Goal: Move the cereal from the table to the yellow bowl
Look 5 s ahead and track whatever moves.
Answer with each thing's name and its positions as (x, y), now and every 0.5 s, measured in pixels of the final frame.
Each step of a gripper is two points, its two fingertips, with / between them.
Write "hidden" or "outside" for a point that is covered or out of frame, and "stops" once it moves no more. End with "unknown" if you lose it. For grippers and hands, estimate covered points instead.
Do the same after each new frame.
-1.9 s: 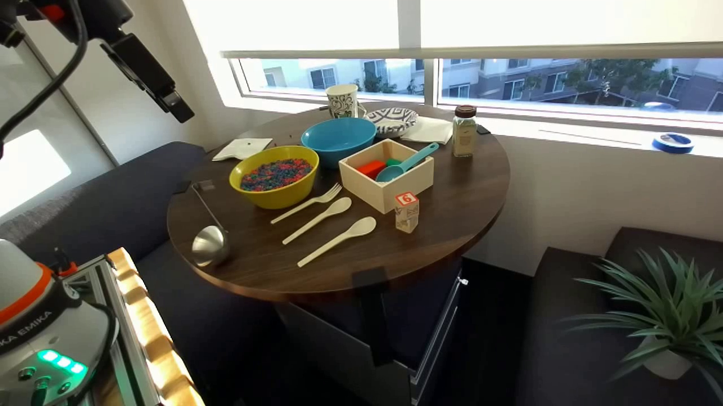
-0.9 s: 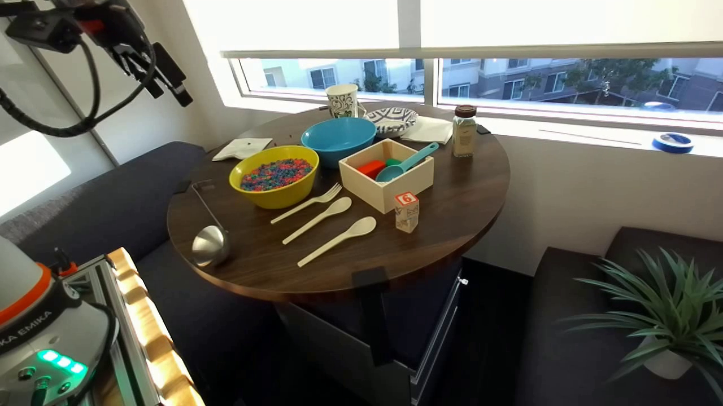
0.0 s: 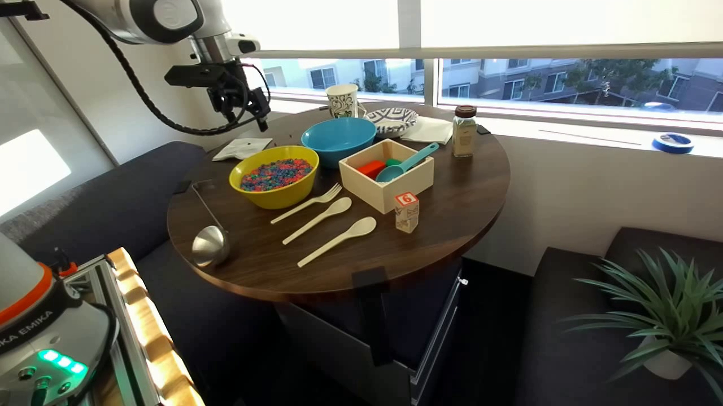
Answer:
small cereal piece: (275, 144) (275, 144) (275, 144) (275, 144) (275, 144) hidden hidden hidden hidden hidden (271, 171)
gripper: (264, 130)/(237, 128) (281, 134)/(257, 135) (281, 142)/(268, 142) (281, 145)/(269, 145) (279, 146)/(271, 146) (275, 145)/(274, 145) (278, 121)/(278, 121) (273, 100)/(272, 100) (237, 119)/(237, 119) (253, 127)/(251, 129) (275, 114)/(263, 118)

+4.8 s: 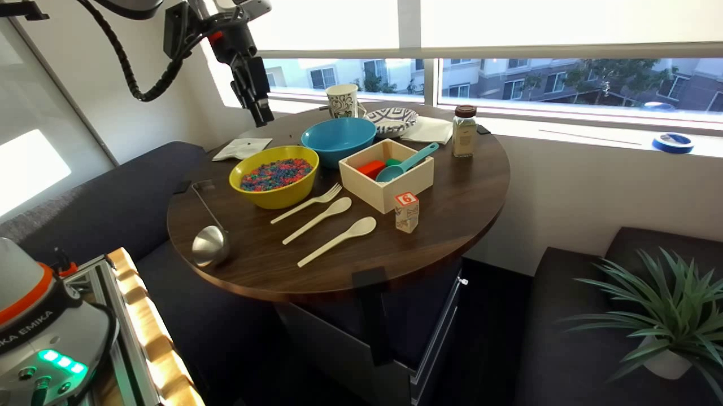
gripper: (270, 121)/(263, 126) (272, 111)/(251, 111) (279, 127)/(254, 123) (289, 132)/(265, 128) (290, 135)/(279, 135) (289, 137)/(285, 137) (289, 133)/(289, 133) (278, 119)/(278, 119) (269, 107)/(269, 107) (254, 132)/(253, 133) (267, 121)/(257, 128)

